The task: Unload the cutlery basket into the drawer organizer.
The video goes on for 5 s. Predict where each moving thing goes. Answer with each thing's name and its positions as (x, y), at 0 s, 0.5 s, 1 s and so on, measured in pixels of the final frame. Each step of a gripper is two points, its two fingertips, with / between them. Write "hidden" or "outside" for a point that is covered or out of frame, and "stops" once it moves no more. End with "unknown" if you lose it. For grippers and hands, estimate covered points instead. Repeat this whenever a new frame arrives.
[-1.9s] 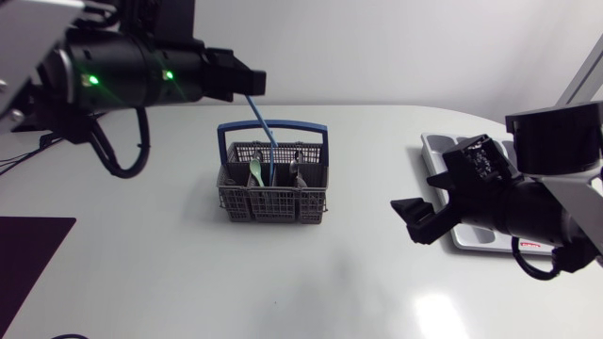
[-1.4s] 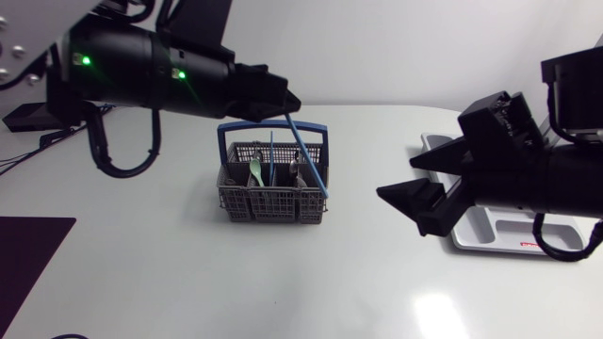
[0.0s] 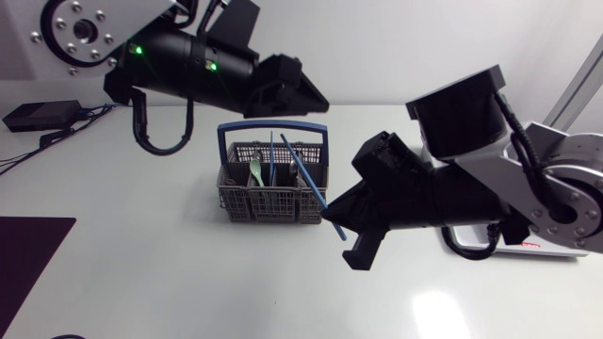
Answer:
blue chopstick: (314, 186) (385, 184) (457, 182) (461, 210) (457, 208) stops
white plastic knife: (301, 186) (301, 186) (301, 186) (301, 186) (301, 186) (301, 186) (301, 186) (301, 186) (301, 186) (301, 183) (318, 153)
robot's left gripper: (308, 108)/(331, 105) (251, 84)/(276, 85) (260, 140)/(280, 160) (250, 169)/(266, 196) (243, 188)/(257, 220) (249, 191)/(263, 226) (249, 194)/(264, 229) (249, 197)/(263, 233) stops
robot's right gripper: (322, 217)/(323, 216) (411, 186)/(411, 186) (468, 197)/(468, 197) (462, 208)/(474, 208) (387, 171)/(419, 161) (321, 172)/(343, 162) (300, 185)/(315, 178) (300, 186)/(311, 181) (300, 186)/(303, 185) (300, 173)/(301, 173) (318, 137)/(319, 137)

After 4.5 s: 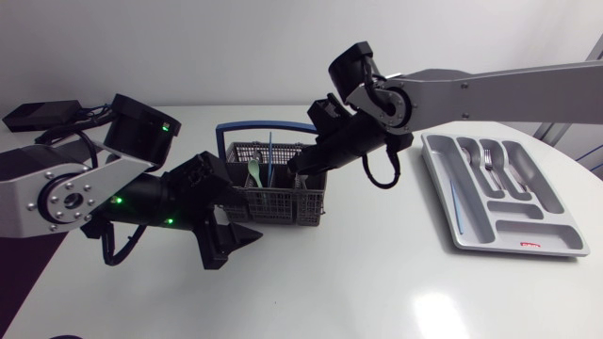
white plastic knife: (301, 183) (318, 153) (447, 175) (488, 199) (530, 223) (541, 238) (535, 244) stops
robot's left gripper: (249, 202)/(263, 239) (247, 199)/(263, 237) (249, 196)/(267, 233) (256, 200)/(274, 238) (258, 197)/(278, 235) (263, 185)/(287, 215) (272, 167)/(299, 188) (278, 159)/(299, 170) (282, 165)/(295, 171) (289, 161)/(297, 165) (296, 164)/(298, 164)
robot's right gripper: (300, 173)/(301, 173) (318, 137)/(319, 137) (448, 158)/(448, 158) (540, 194)/(541, 194) (549, 221)/(551, 221) (520, 229)/(557, 225) (528, 201)/(580, 198) (501, 199)/(551, 197) (475, 197)/(523, 193) (469, 197)/(516, 193) (470, 197)/(518, 193)

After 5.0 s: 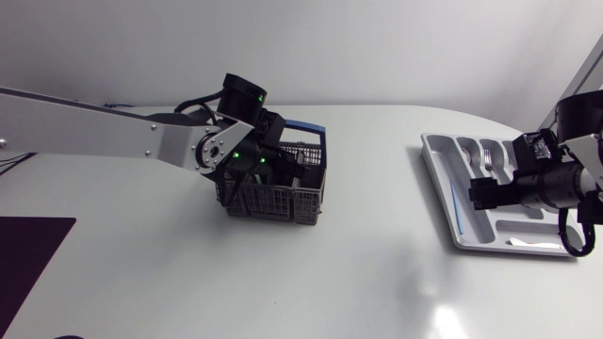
small metal spoon: hidden hidden hidden hidden (316, 193) (328, 212) (334, 220) (341, 227) (388, 219) (487, 199) (533, 210)
robot's left gripper: (296, 164)/(298, 164) (280, 148)/(281, 148) (251, 104)/(252, 103) (289, 129)/(290, 128) (322, 166)/(322, 166) (333, 189)/(334, 189) (330, 190)/(330, 190) (314, 176)/(328, 179) (267, 147)/(299, 159) (228, 139)/(265, 152) (214, 133)/(253, 147)
robot's right gripper: (470, 197)/(518, 193) (470, 197)/(519, 192) (445, 185)/(491, 175) (376, 200)/(407, 177) (324, 214)/(345, 182) (314, 226)/(325, 198) (321, 227)/(322, 223) (331, 241)/(331, 241) (377, 231)/(377, 231) (475, 207)/(475, 207) (527, 222)/(527, 222)

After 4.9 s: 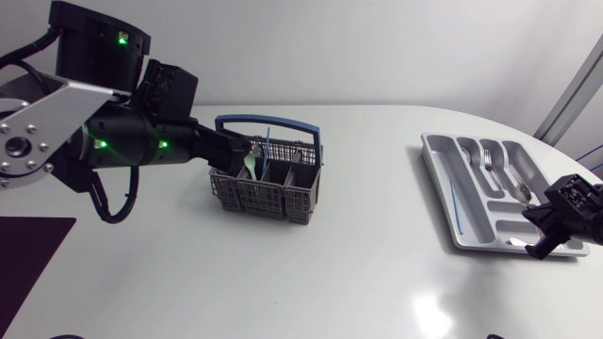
small metal spoon: (530, 207) (546, 221) (536, 243) (531, 240) (531, 240) (531, 240) (531, 240) (531, 240) hidden hidden hidden
green plastic spoon: (253, 175) (253, 175) (253, 175) (253, 175) (253, 175) (253, 175) (253, 175) (253, 175) (253, 175) (251, 171) (244, 144)
robot's left gripper: (216, 134)/(254, 147) (211, 135)/(249, 149) (202, 145)/(241, 161) (194, 144)/(232, 162) (219, 156)/(249, 172) (240, 151)/(257, 160) (248, 154)/(257, 158) (252, 158)/(259, 161) (257, 157)/(260, 159) (252, 154)/(253, 154) (236, 122)/(236, 122)
robot's right gripper: (521, 216)/(521, 216) (539, 227)/(539, 227) (536, 243)/(554, 224) (528, 230)/(559, 206) (454, 214)/(486, 186) (429, 215)/(462, 190) (418, 221)/(448, 196) (417, 225)/(448, 200) (417, 227)/(447, 202) stops

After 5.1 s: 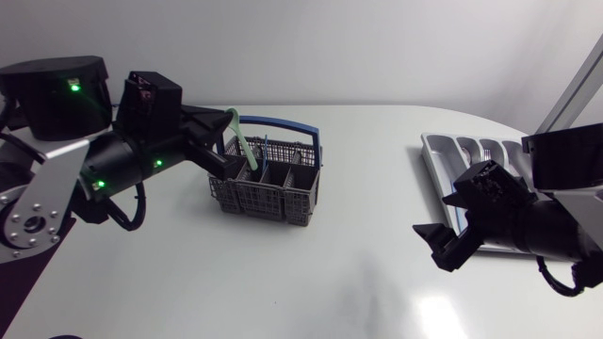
green plastic spoon: (242, 137) (276, 147) (306, 168) (313, 174) (318, 175) (323, 185) (404, 188) (499, 215) (540, 227) (536, 236) (536, 238)
robot's left gripper: (233, 113)/(233, 114) (255, 106)/(256, 106) (296, 138)/(296, 138) (305, 146)/(305, 146) (304, 145)/(304, 145) (280, 126)/(303, 124) (221, 87)/(250, 87) (206, 116)/(235, 127) (204, 128)/(234, 144) (199, 136)/(229, 155) (192, 142)/(221, 164)
robot's right gripper: (412, 232)/(444, 203) (391, 211)/(426, 179) (333, 191)/(364, 163) (303, 178)/(324, 160) (305, 175)/(309, 171) (307, 185)/(308, 183) (394, 190)/(395, 188) (490, 215)/(491, 213) (528, 232)/(528, 230) (535, 247)/(535, 234) (554, 235)/(558, 208)

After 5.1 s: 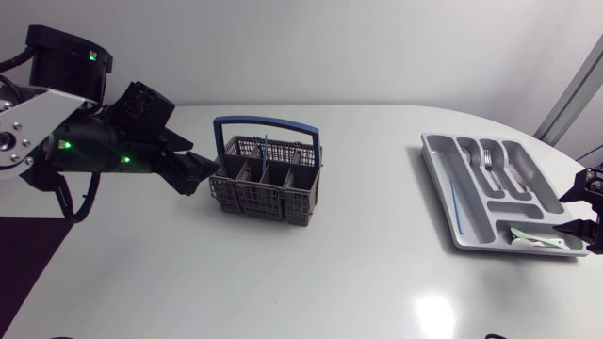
blue chopstick: (264, 168) (264, 168) (264, 168) (264, 168) (263, 167) (260, 167) (256, 152) (255, 128) (274, 140) (286, 153) (289, 157)
robot's left gripper: (193, 144)/(220, 168) (191, 153)/(213, 180) (234, 143)/(260, 163) (253, 145)/(281, 158) (263, 147)/(279, 152) (267, 148)/(269, 149) (249, 122)/(250, 122) (241, 81)/(242, 82) (275, 104)/(276, 103) (287, 118)/(288, 118) (289, 120)/(289, 119)
robot's right gripper: (552, 233)/(558, 204) (495, 214)/(510, 185) (439, 216)/(458, 190) (432, 222)/(451, 197) (428, 227)/(447, 203) (429, 233)/(449, 209) (429, 237)/(449, 210) (412, 228)/(433, 196) (330, 193)/(352, 167) (288, 173)/(306, 159) (283, 173)/(288, 169)

